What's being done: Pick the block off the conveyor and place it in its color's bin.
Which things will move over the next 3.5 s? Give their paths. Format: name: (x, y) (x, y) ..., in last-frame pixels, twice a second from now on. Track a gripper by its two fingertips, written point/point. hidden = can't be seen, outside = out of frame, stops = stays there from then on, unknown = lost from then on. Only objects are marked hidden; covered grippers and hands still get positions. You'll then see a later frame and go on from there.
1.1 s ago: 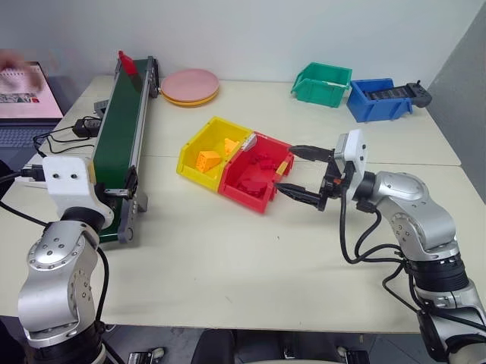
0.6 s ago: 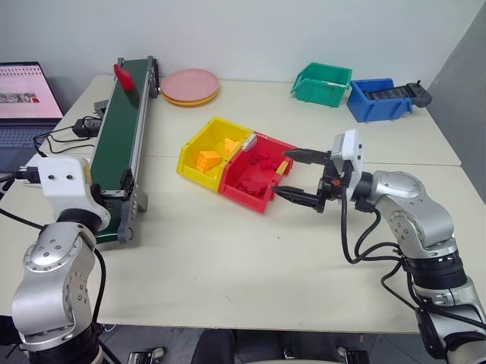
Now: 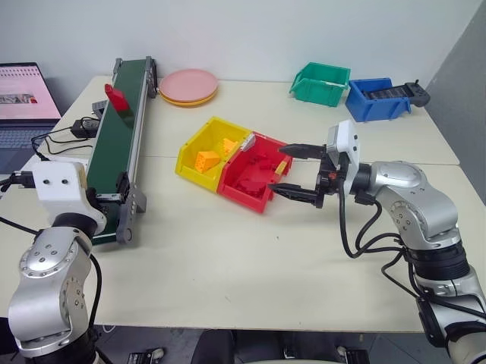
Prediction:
red block: (116, 98) (111, 117) (104, 142) (95, 169) (132, 170) (200, 152) (243, 156) (246, 164)
left gripper: (77, 171)/(124, 172) (78, 174)/(124, 175) (73, 174)/(116, 175) (76, 177)/(112, 180) (125, 167)/(154, 172) (202, 147)/(225, 154) (244, 144)/(266, 156) (243, 142)/(268, 158)
right gripper: (278, 149)/(267, 186) (275, 152)/(267, 190) (272, 157)/(264, 195) (270, 163)/(264, 203) (281, 167)/(274, 207) (301, 169)/(291, 207) (311, 171)/(296, 208) (313, 169)/(295, 207)

